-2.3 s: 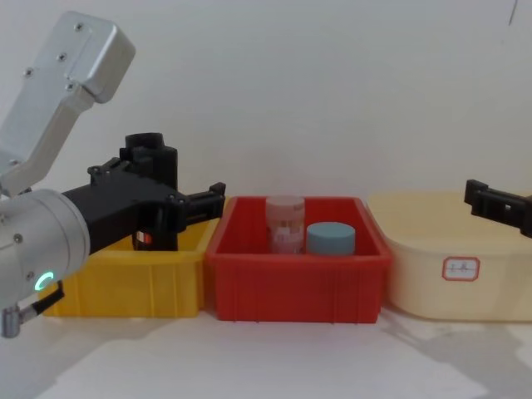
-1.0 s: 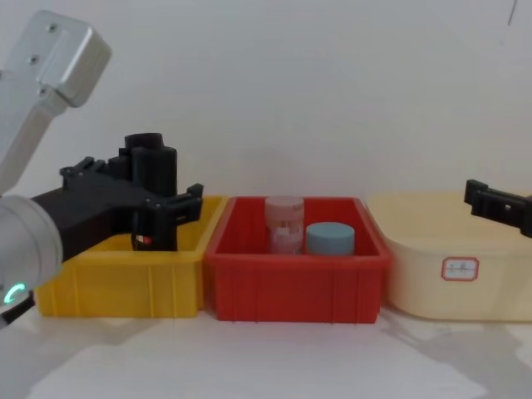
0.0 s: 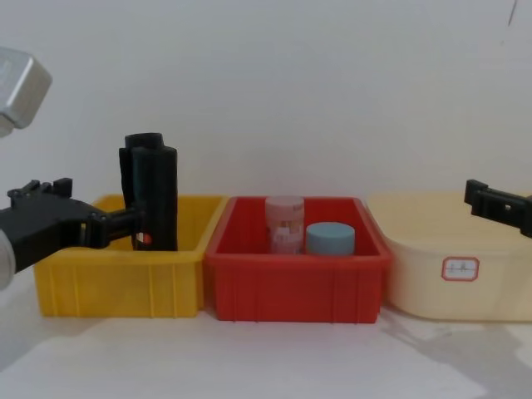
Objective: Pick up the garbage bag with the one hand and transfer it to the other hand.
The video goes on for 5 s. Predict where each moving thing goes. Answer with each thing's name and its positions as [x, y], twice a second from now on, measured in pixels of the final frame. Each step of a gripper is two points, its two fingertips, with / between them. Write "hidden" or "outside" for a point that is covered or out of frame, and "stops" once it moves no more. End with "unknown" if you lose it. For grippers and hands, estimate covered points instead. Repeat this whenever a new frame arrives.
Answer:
black garbage bag roll: [154, 223] [154, 223] [154, 223] [155, 213] [160, 189] [200, 140] [249, 84] [334, 112] [378, 128] [387, 131] [394, 133]
robot's left gripper: [72, 181]/[142, 204] [102, 182]/[167, 201] [127, 164]/[191, 178] [145, 153]/[188, 161] [154, 127]/[188, 133] [176, 46]/[212, 53] [244, 3]/[279, 8] [328, 36]/[362, 37] [375, 52]/[408, 52] [389, 56]/[422, 56] [393, 58]/[426, 58]
robot's right gripper: [467, 194]/outside [467, 194]/outside [467, 194]/outside [467, 194]/outside [467, 194]/outside [467, 194]/outside [467, 194]/outside [467, 194]/outside [461, 189]/outside [418, 185]/[489, 171] [386, 205]/[452, 188]

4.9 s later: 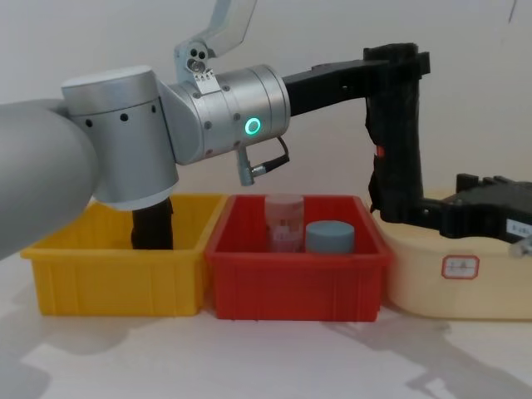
black garbage bag roll: [394, 133] [395, 134] [396, 134] [395, 134] [392, 134] [395, 131] [433, 132] [498, 160] [530, 196] hidden hidden
robot's left gripper: [393, 57]/[426, 57] [394, 58]/[427, 58] [395, 58]/[428, 58] [395, 58]/[428, 58] [395, 58]/[428, 58] [390, 58]/[434, 58] [381, 58]/[442, 58] [381, 58]/[442, 58] [381, 58]/[442, 58] [364, 60]/[425, 58] [296, 70]/[355, 65]
robot's right gripper: [388, 203]/[455, 185] [382, 205]/[445, 188] [362, 189]/[422, 174] [351, 179]/[399, 167] [357, 171]/[387, 164] [358, 168]/[388, 161] [387, 164]/[417, 161] [470, 168]/[501, 168] outside outside [508, 67]/outside

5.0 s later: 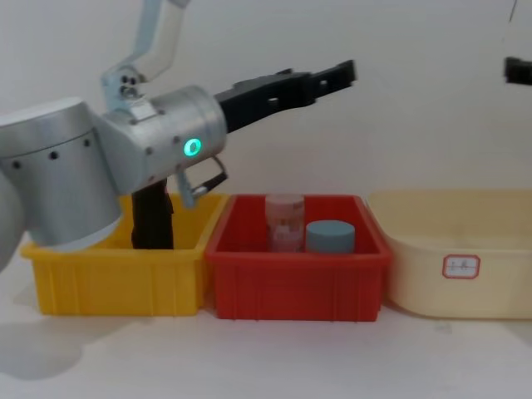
jar with blue lid: [330, 259] [330, 259] [330, 259] [330, 259] [330, 259] [330, 259] [330, 259] [330, 259] [330, 259] [329, 254] [364, 190]
robot's left gripper: [296, 70]/[355, 65] [218, 74]/[277, 69] [191, 74]/[251, 69] [184, 73]/[244, 69] stops
robot's right gripper: [508, 67]/outside [416, 119]/[479, 104] [329, 182]/[386, 166] [292, 221]/[346, 203] [286, 231]/[339, 213] [288, 229]/[340, 211] [291, 231]/[342, 213] [289, 243]/[339, 223] [298, 239]/[339, 224] [303, 235]/[336, 222] [324, 170]/[357, 159]

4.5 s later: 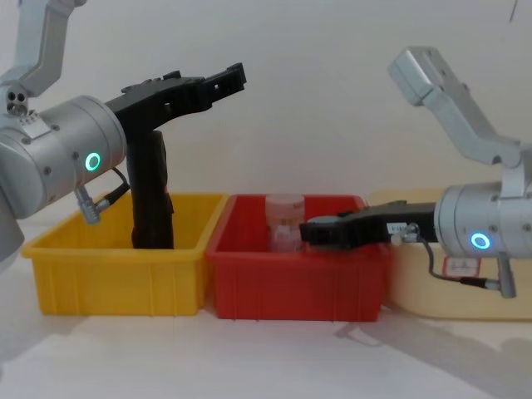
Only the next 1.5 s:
jar with blue lid: [329, 254] [364, 190] [412, 191] [467, 235]
robot's right gripper: [303, 235]/[336, 222] [324, 170]/[357, 159] [399, 115]/[435, 105] [442, 146]/[490, 129]

